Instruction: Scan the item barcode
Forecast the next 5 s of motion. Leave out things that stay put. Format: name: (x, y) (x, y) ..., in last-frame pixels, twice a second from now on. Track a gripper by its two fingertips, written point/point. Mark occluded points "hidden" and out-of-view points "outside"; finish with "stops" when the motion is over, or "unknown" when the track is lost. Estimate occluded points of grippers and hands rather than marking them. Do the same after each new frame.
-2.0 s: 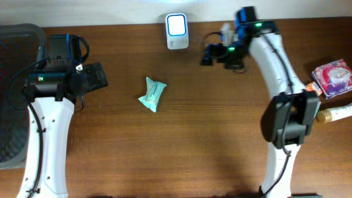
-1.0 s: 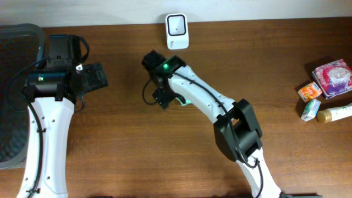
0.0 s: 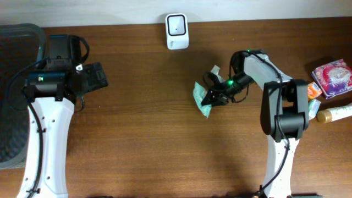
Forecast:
teal soft wipes packet: (202, 99) (215, 101) (200, 86) (184, 73) (205, 91) (251, 88) (251, 88) (251, 88) (251, 88) (242, 91) (228, 87)
robot's right gripper: (204, 105)/(206, 105) (216, 89)/(234, 91) (198, 82)/(199, 82) (183, 71)/(183, 72) (204, 89)/(207, 89) (229, 91)/(240, 89) (247, 74)/(261, 82) (252, 88)/(253, 88) (224, 90)/(226, 90) (242, 87)/(242, 87) (219, 72)/(240, 78)

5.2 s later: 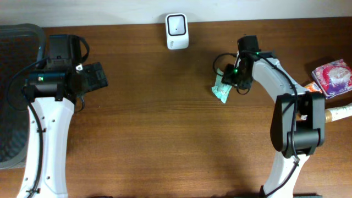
teal soft wipes packet: (222, 86) (198, 86) (184, 13) (181, 16) (182, 18) (183, 21) (221, 31) (329, 95) (316, 99) stops
small teal tissue pack: hidden (311, 109) (311, 109) (311, 109) (311, 109) (311, 109) (311, 109) (307, 110) (293, 113) stops
robot's right gripper: (223, 81)/(232, 84) (201, 82)/(202, 82) (186, 14)/(186, 14) (183, 14)/(183, 14) (186, 12)/(187, 12) (180, 3)/(180, 3) outside (330, 84)/(348, 95) (314, 94)/(345, 114) (285, 130)/(313, 149) (242, 124)/(268, 122)

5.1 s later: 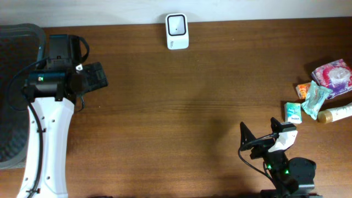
robot's left gripper: (67, 86)/(99, 76) (67, 86)/(99, 76) (67, 86)/(99, 76) (67, 86)/(99, 76) (81, 93)/(110, 84) (98, 134)/(123, 127) (95, 127)/(122, 125) (89, 126)/(118, 124) stops
robot's right gripper: (243, 123)/(269, 119) (241, 121)/(270, 114) (248, 120)/(277, 118) stops

